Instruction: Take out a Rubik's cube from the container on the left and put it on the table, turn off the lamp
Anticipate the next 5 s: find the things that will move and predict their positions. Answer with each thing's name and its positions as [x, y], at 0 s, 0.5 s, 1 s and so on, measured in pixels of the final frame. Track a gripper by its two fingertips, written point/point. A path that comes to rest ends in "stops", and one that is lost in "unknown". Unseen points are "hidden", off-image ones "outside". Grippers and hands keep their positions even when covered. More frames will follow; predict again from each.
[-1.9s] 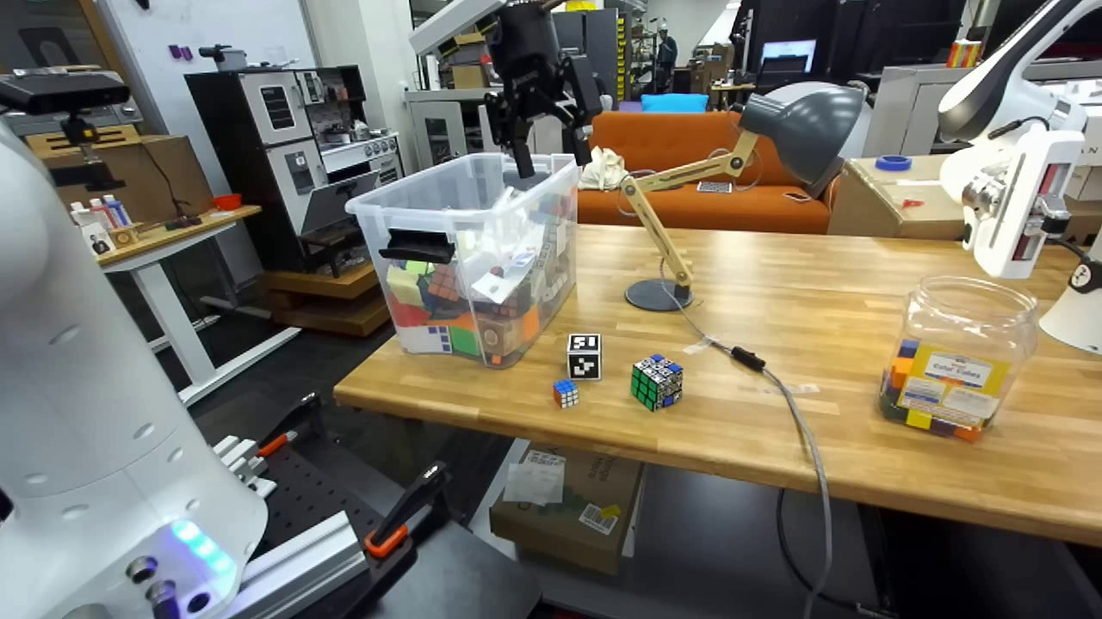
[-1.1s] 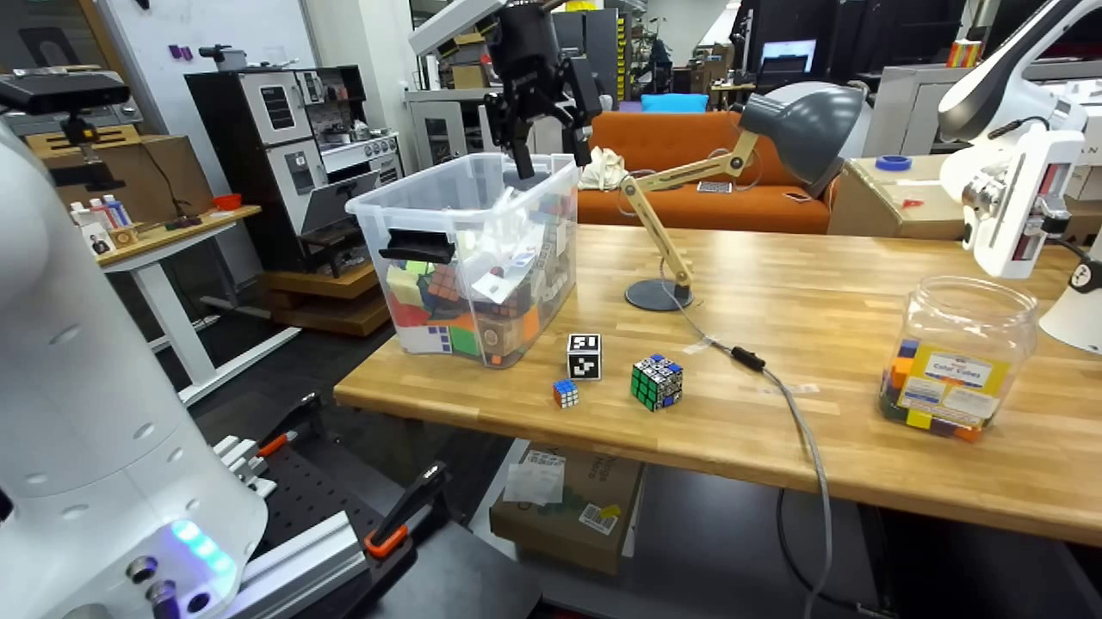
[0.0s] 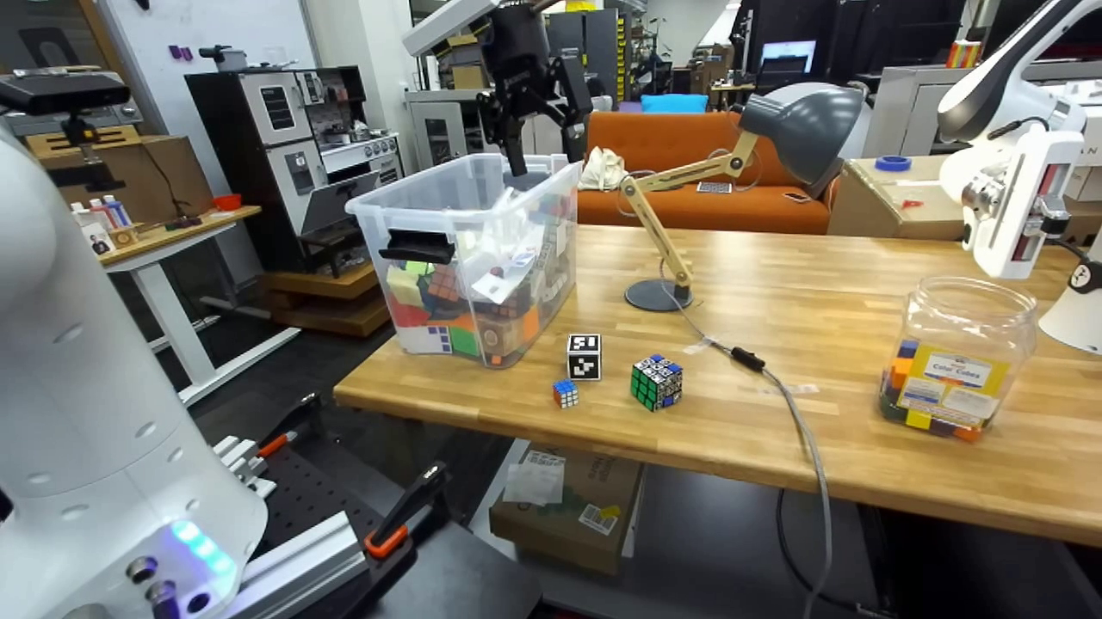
gripper: [576, 159]/[523, 173] [576, 158]/[524, 172] [550, 116]/[498, 136] [539, 116]/[489, 135] [539, 119]/[489, 138] [526, 119]/[481, 136] [527, 119]/[486, 136] [527, 120]/[485, 137] [526, 138]/[488, 143] [542, 146]/[509, 151] [548, 151]/[516, 154]

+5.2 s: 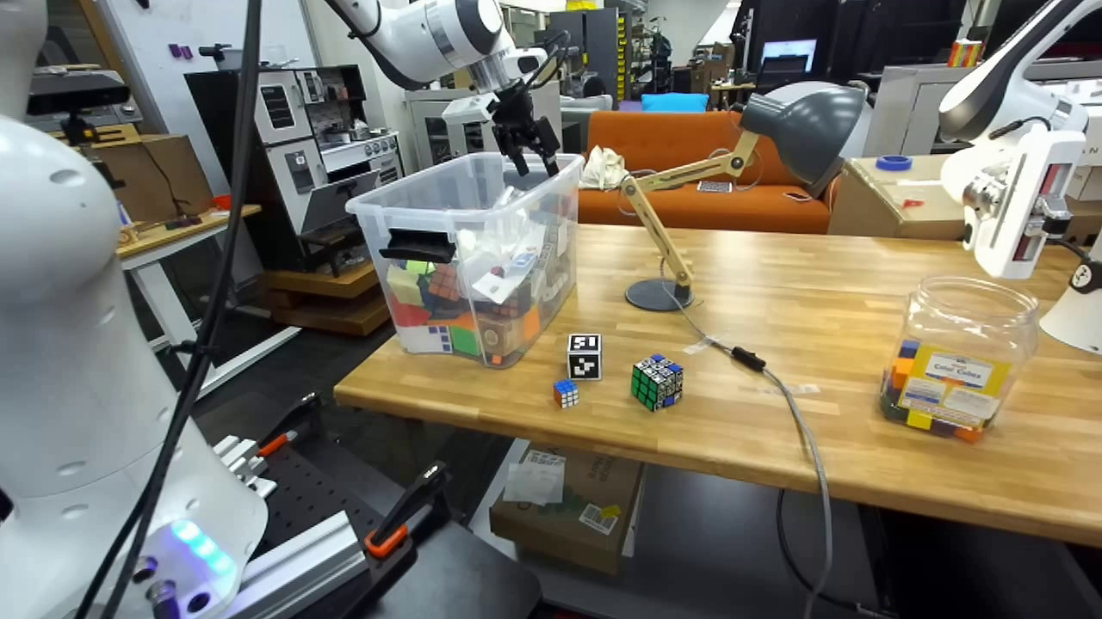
gripper: [553, 172]/[525, 172] [538, 199]/[515, 193] [537, 189]/[514, 183] [542, 188]/[519, 182] [544, 188]/[521, 183] [541, 182]/[517, 176] [542, 173]/[514, 167] [554, 167]/[526, 159] [553, 168]/[527, 157] [548, 171]/[521, 159] [541, 176]/[515, 162]

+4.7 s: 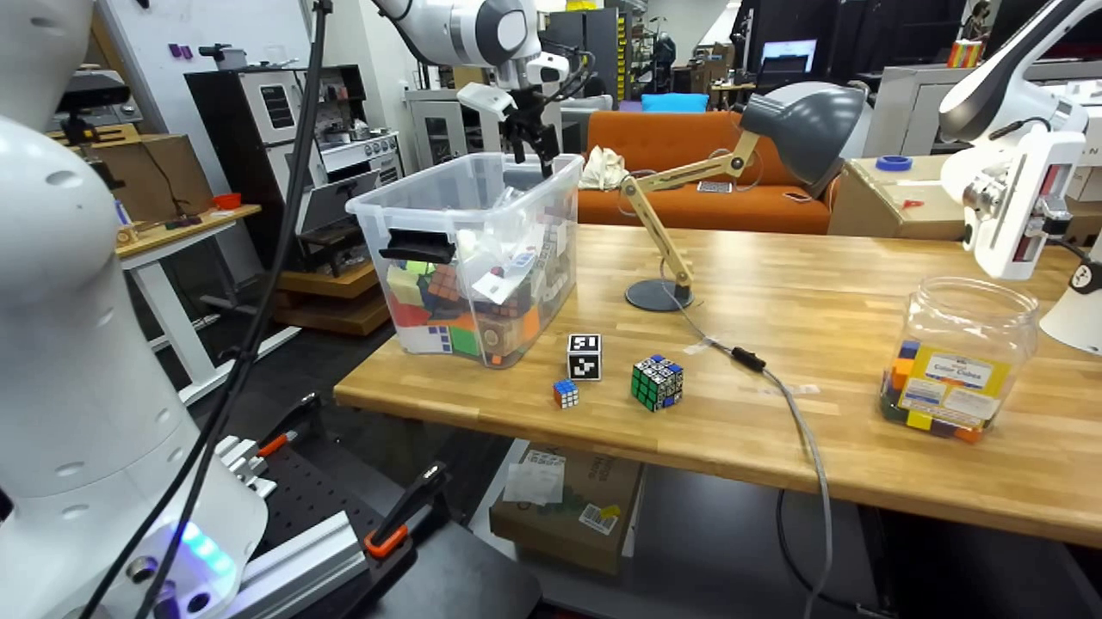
gripper: [547, 174]/[521, 162] [531, 173]/[506, 158] [521, 178]/[496, 161] [509, 191]/[486, 174] [493, 192]/[472, 172] [492, 193]/[471, 173] [481, 198]/[459, 179] [479, 214]/[460, 195] [481, 224]/[463, 205] [480, 225]/[462, 206] [454, 242]/[442, 227]

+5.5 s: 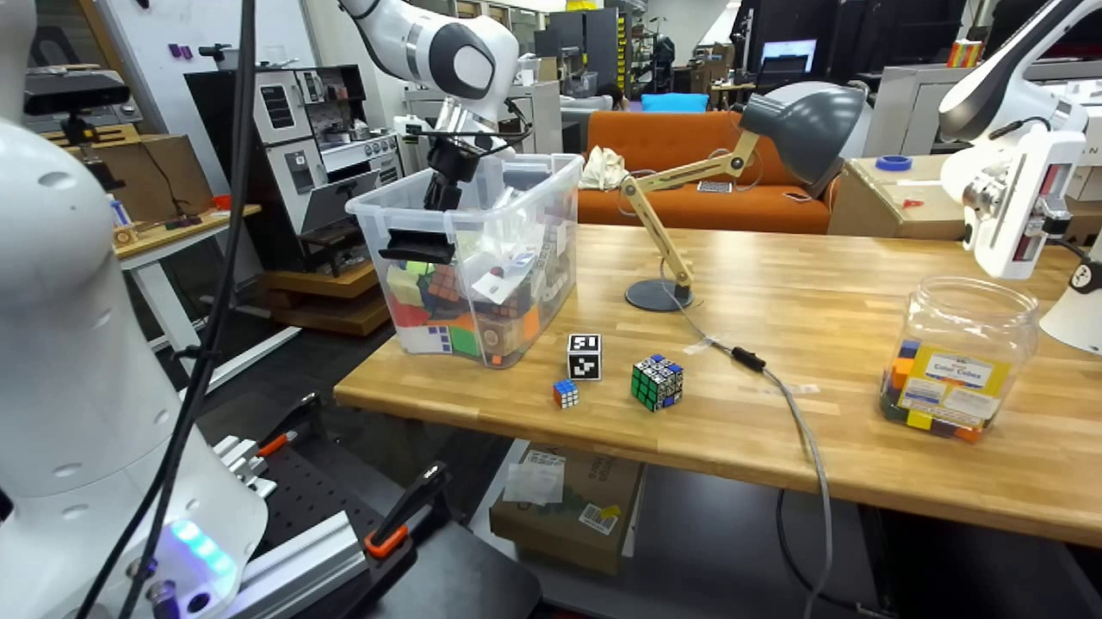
gripper: [433, 245]/[425, 232] [421, 252]/[417, 236] [419, 254]/[417, 240] [425, 254]/[429, 241] [425, 255]/[431, 242] [436, 257]/[443, 244] [440, 264]/[452, 253] [436, 257]/[451, 254] [428, 256]/[444, 257] [433, 266]/[449, 267] [437, 273]/[452, 274]

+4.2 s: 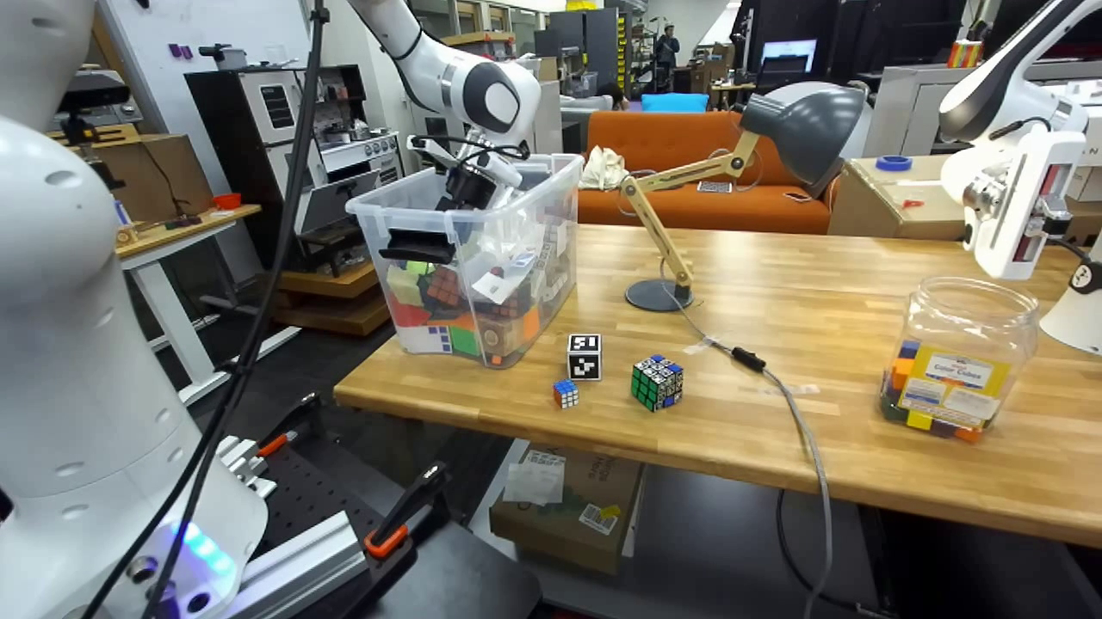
Rubik's cube with orange, blue and white faces: [444, 284] [444, 284] [444, 284] [446, 276] [450, 264] [452, 251] [446, 223] [444, 192] [466, 159] [484, 137] [501, 134]
gripper: [429, 260]/[445, 262] [434, 269]/[450, 270] [437, 274]/[452, 274] [439, 276]/[449, 276] [441, 275]/[448, 275] [445, 249]/[451, 247] [436, 220]/[438, 216] [433, 186]/[434, 181] [456, 155]/[458, 147] [463, 134]/[471, 124] [485, 130]/[498, 120]

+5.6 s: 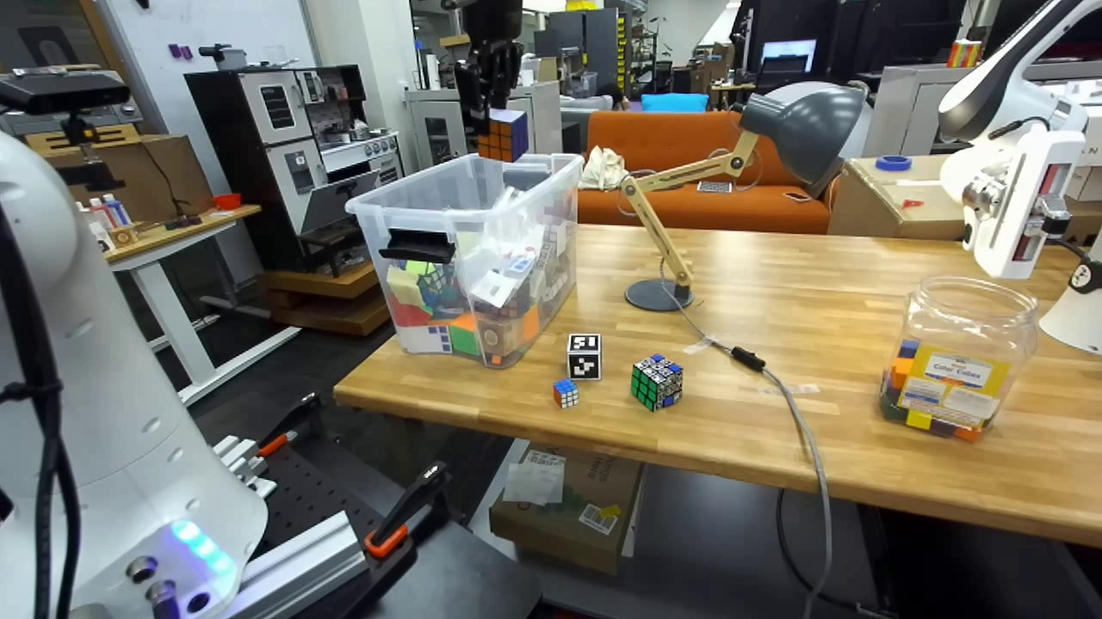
Rubik's cube with orange, blue and white faces: [503, 134] [549, 146] [596, 157] [624, 168] [639, 178] [653, 188] [662, 204] [668, 218] [660, 224] [639, 237] [625, 272]
gripper: [484, 133]/[498, 122] [534, 143]/[550, 131] [592, 158]/[611, 143] [594, 159]/[613, 144] [601, 163]/[620, 148] [634, 187]/[650, 173] [650, 216]/[663, 203] [651, 217]/[664, 204] [645, 224]/[657, 211] [625, 238]/[634, 227] [609, 274]/[616, 265]

